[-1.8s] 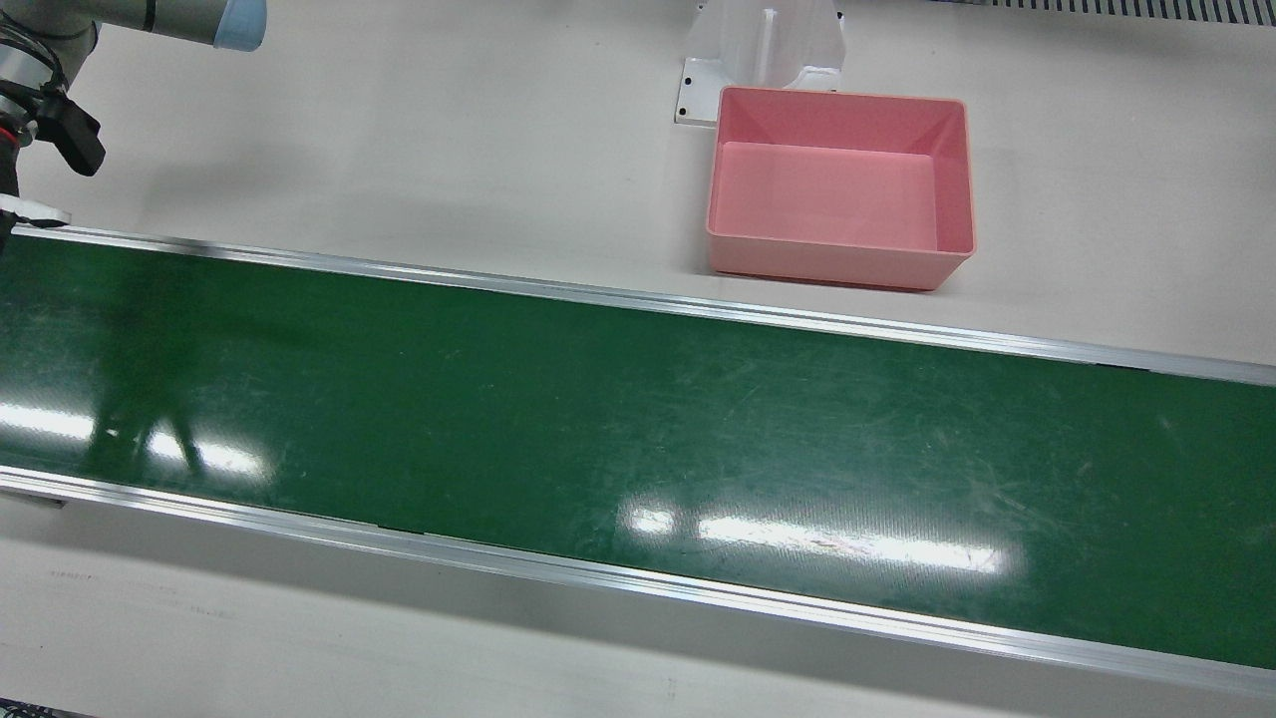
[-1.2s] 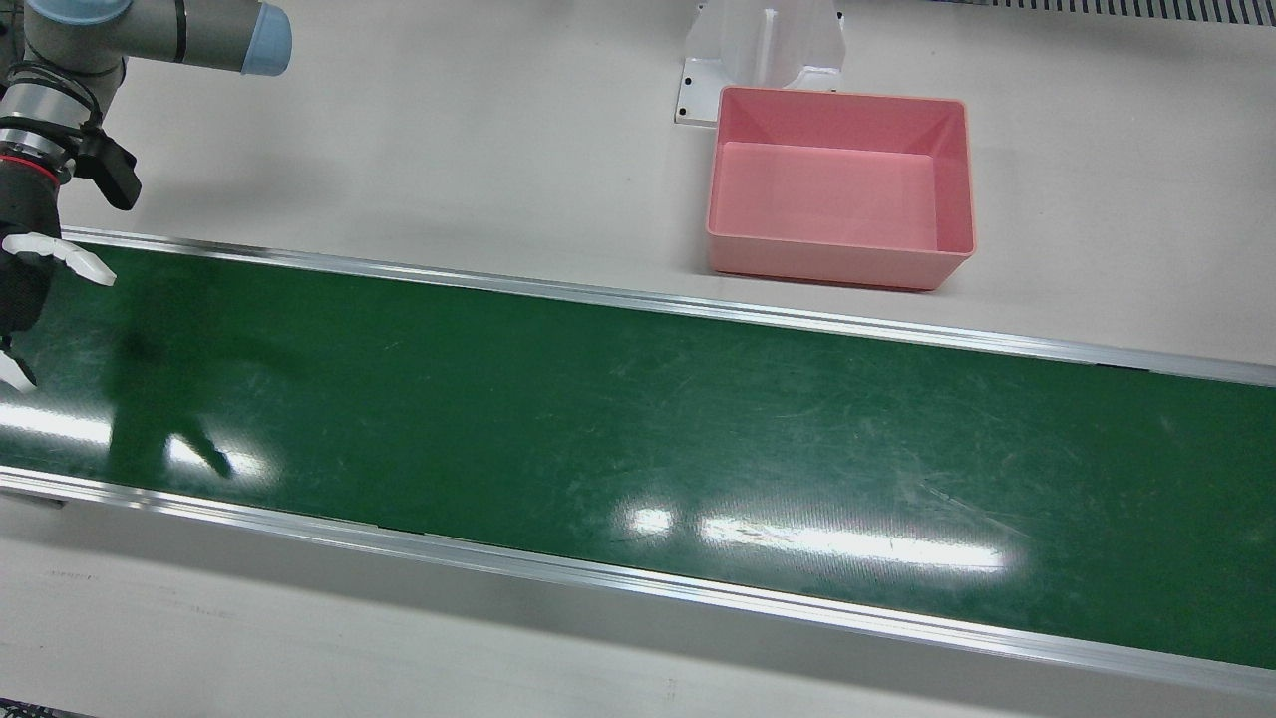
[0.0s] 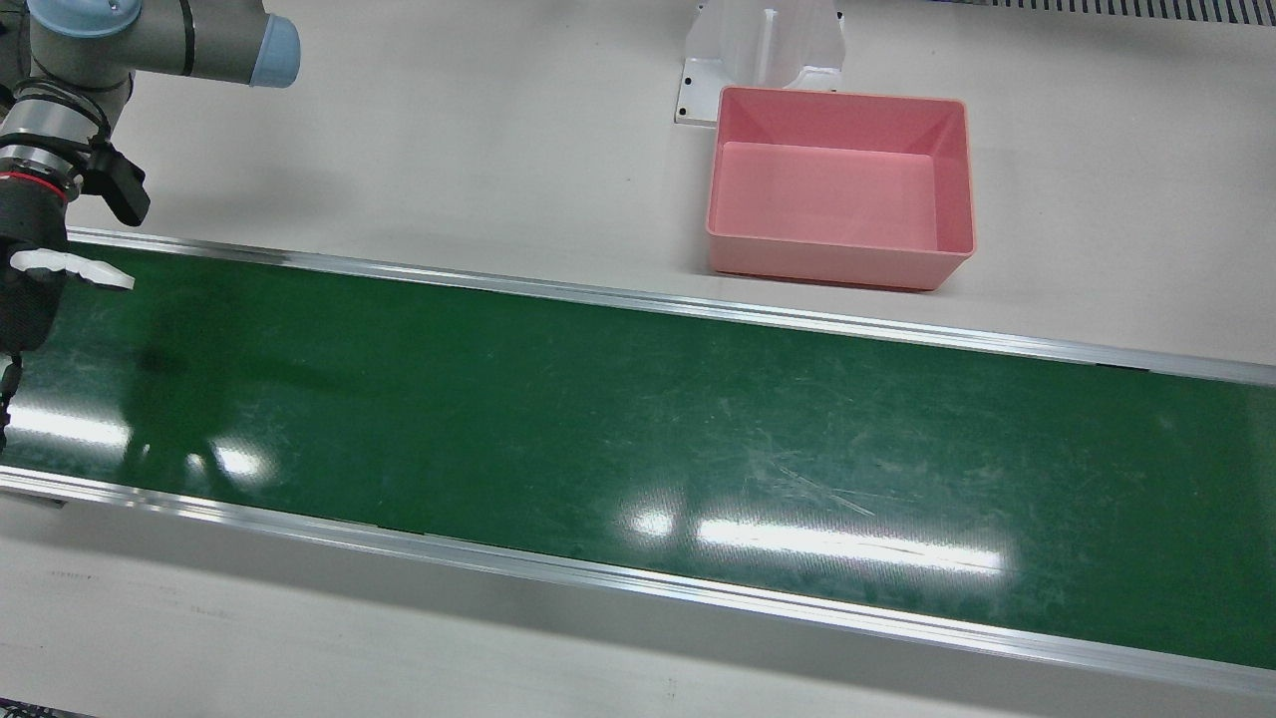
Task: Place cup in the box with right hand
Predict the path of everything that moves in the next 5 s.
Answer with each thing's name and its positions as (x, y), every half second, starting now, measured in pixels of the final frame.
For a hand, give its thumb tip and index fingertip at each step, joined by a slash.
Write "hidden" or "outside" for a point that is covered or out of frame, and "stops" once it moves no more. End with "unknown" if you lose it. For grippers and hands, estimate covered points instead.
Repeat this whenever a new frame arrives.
light blue plastic cup: hidden hidden hidden hidden (1271, 509) (1238, 493) (1204, 476) (1162, 468) (1118, 461) (1017, 447) (950, 437)
five-fingered robot hand: (134, 283)/(0, 417) (126, 280)/(0, 421) (122, 277)/(16, 407) (120, 274)/(42, 381) (118, 270)/(66, 358) (124, 253)/(70, 364) (130, 235)/(75, 371) (132, 231)/(67, 380) (132, 231)/(55, 390) (132, 233)/(0, 409) (131, 232)/(31, 397)

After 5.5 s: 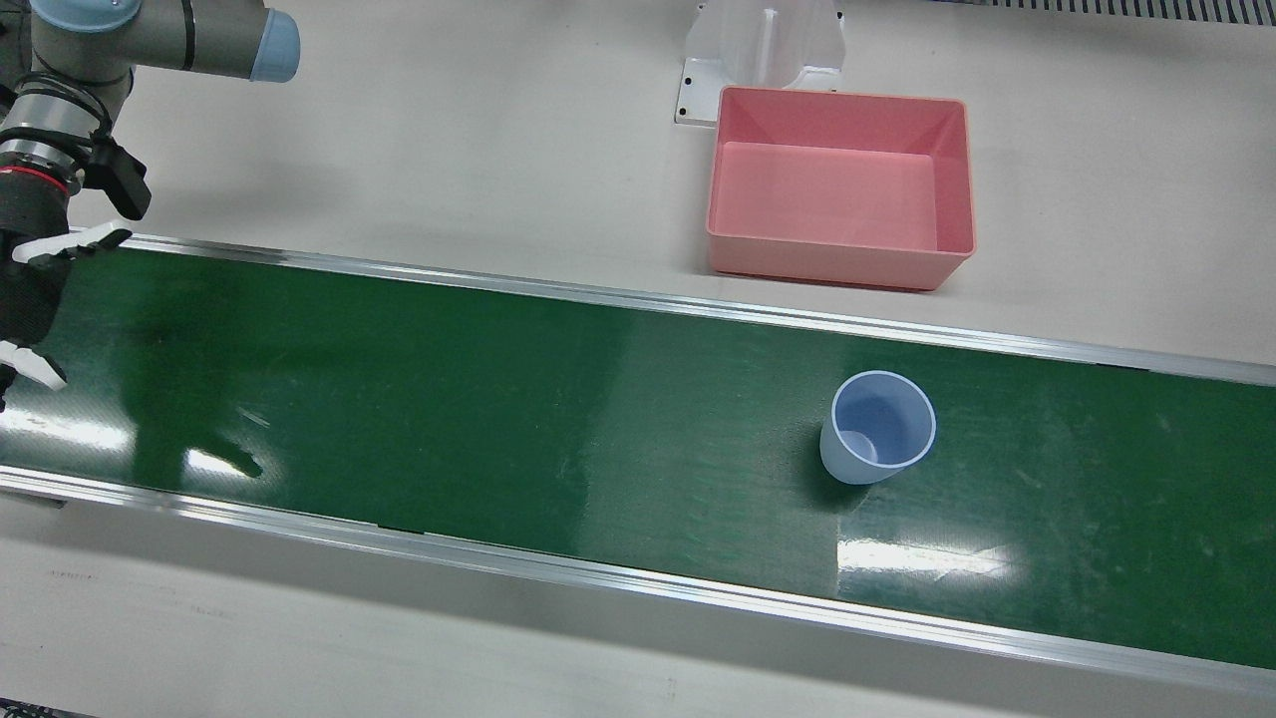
light blue plastic cup: (877, 427) (819, 418) (760, 410) (700, 403) (619, 393) (561, 385) (508, 379) (455, 372) (405, 366) (356, 360) (304, 354)
five-fingered robot hand: (130, 231)/(64, 385) (131, 233)/(61, 389) (144, 237)/(63, 398) (178, 247)/(72, 417) (197, 253)/(102, 411) (205, 260)/(111, 418) (212, 268)/(115, 430) (218, 276)/(119, 441) (241, 279)/(147, 444) (266, 280)/(179, 446) (283, 280)/(202, 446)

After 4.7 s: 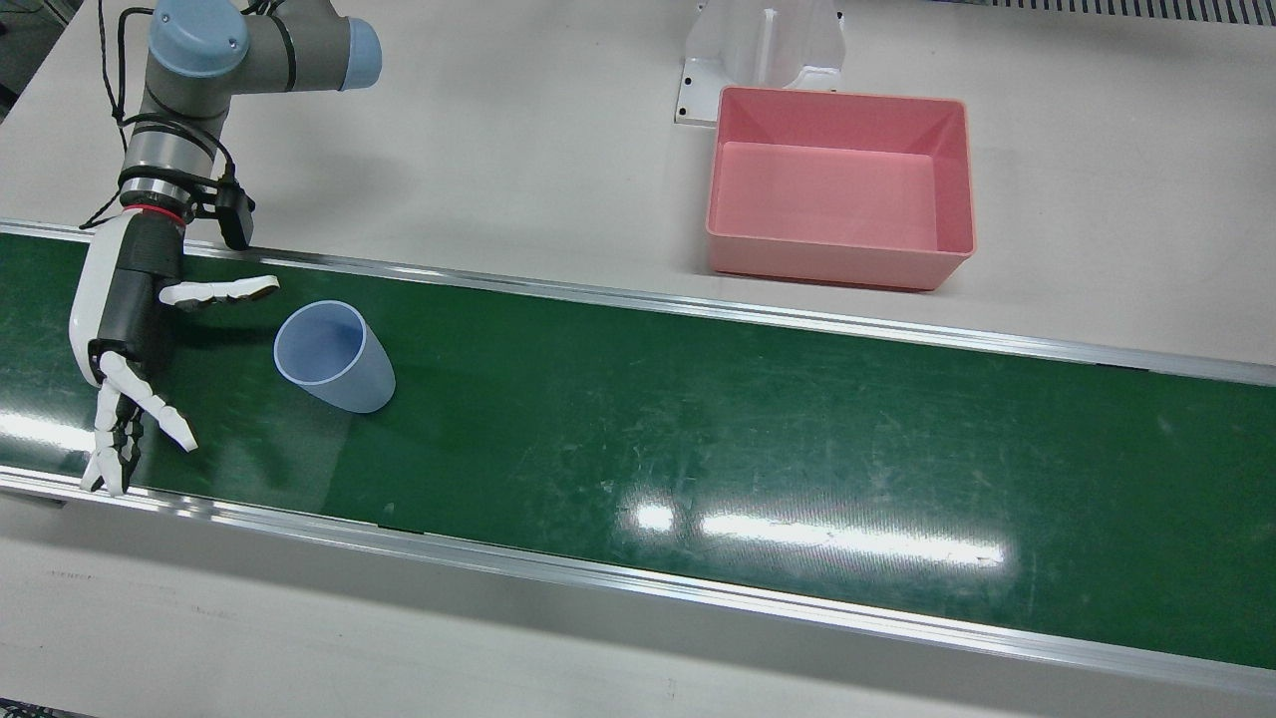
light blue plastic cup: (333, 357) (279, 351) (230, 348) (239, 321) (315, 266) (391, 211) (496, 158) (614, 107) (731, 56) (769, 88) (771, 157)
five-fingered robot hand: (277, 281)/(193, 447) (287, 281)/(208, 445) (290, 298)/(211, 442) (322, 291)/(255, 407) (388, 255)/(347, 332) (454, 219)/(438, 258) (539, 161)/(551, 197) (632, 94)/(673, 141) (725, 27)/(796, 85) (769, 9)/(838, 75) (790, 13)/(844, 84)

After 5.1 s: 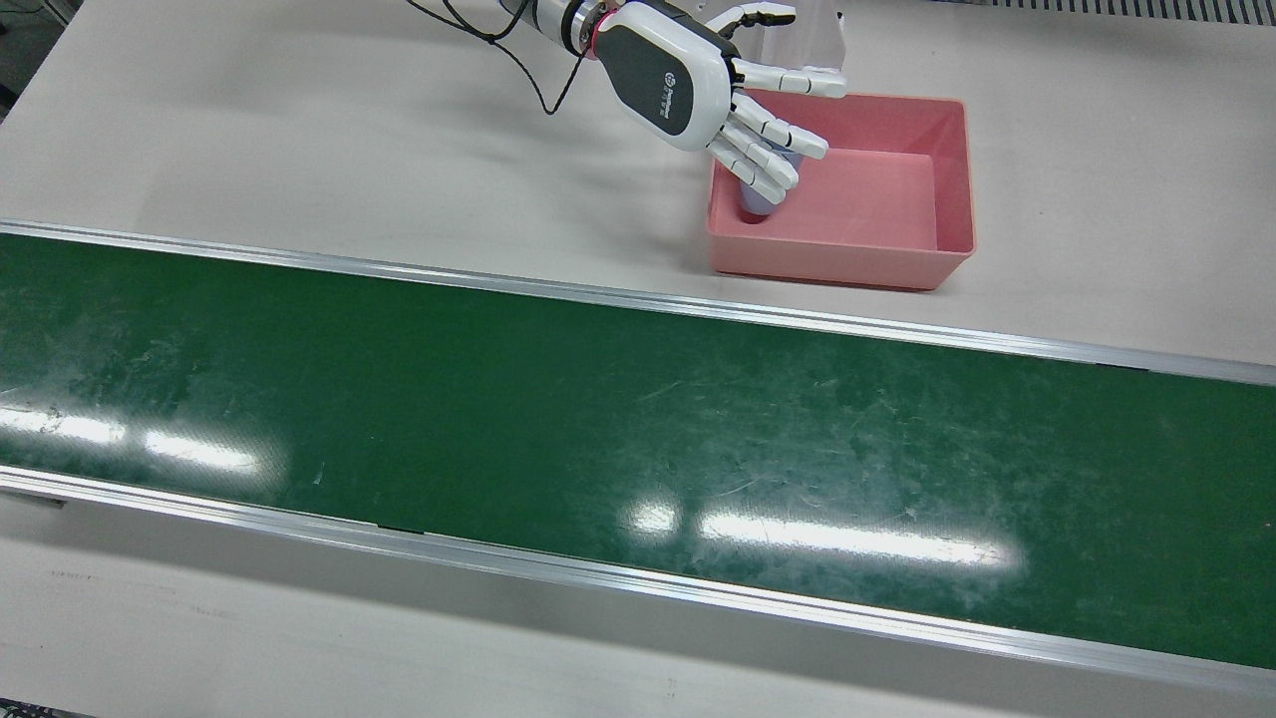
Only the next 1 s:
five-fingered robot hand: (794, 14)/(845, 86) (599, 112)/(626, 170) (405, 209)/(406, 253)

